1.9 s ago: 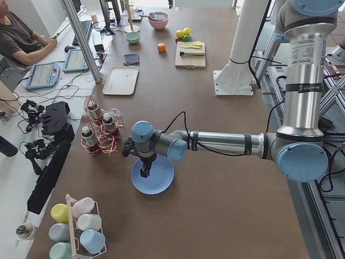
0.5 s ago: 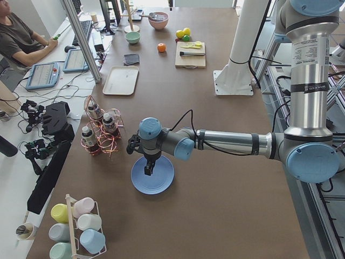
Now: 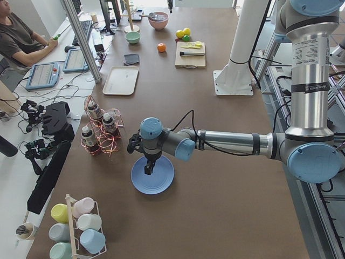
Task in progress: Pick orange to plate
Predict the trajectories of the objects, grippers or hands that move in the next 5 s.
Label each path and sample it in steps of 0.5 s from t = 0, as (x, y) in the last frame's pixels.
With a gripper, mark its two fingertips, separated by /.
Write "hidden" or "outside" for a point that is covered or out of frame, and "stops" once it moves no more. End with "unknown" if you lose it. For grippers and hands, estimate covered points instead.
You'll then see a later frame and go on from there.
blue plate: (153, 174) (153, 174) (153, 174) (153, 174) (152, 162) (150, 145) (149, 128) (156, 104) (165, 89) (174, 81) (175, 80)
robot's left gripper: (150, 172)/(157, 156) (151, 175)/(158, 159) (143, 189)/(150, 173) (142, 198)/(149, 184) (145, 201)/(150, 189) (147, 188)/(147, 186) (143, 151)/(143, 150) (153, 114)/(153, 113) (165, 97)/(165, 96) (171, 92)/(171, 92) (174, 90)/(174, 90)
robot's right gripper: (170, 14)/(169, 10) (170, 15)/(168, 12) (168, 16)/(166, 12) (167, 19)/(166, 16) (166, 21)/(165, 18) (165, 22)/(164, 18) (162, 28)/(162, 24) (159, 35)/(159, 31) (160, 43)/(159, 39) (161, 48)/(160, 43) (161, 50)/(160, 44)

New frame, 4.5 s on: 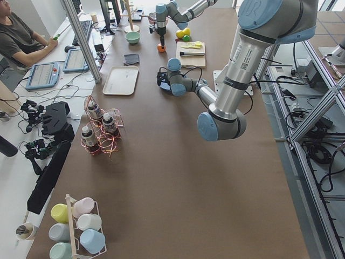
orange fruit: (162, 47) (161, 50) (160, 52) (160, 56) (166, 64) (172, 71) (176, 77) stops
robot's left gripper: (171, 92)/(171, 92) (174, 90)/(174, 90) (171, 93)/(171, 88) (164, 108)/(166, 97) (160, 119)/(164, 107) (160, 119)/(163, 107) (160, 118)/(163, 106) (153, 127)/(156, 114) (149, 154)/(154, 139) (147, 179)/(154, 163) (144, 181)/(150, 164)
robot's right gripper: (161, 48)/(160, 43) (161, 50)/(160, 45) (158, 52)/(157, 47) (160, 63)/(161, 59) (170, 77)/(171, 72) (173, 80)/(174, 75) (173, 80)/(174, 74) (168, 61)/(169, 57) (164, 36)/(163, 32) (167, 23)/(165, 18) (169, 20)/(166, 15)

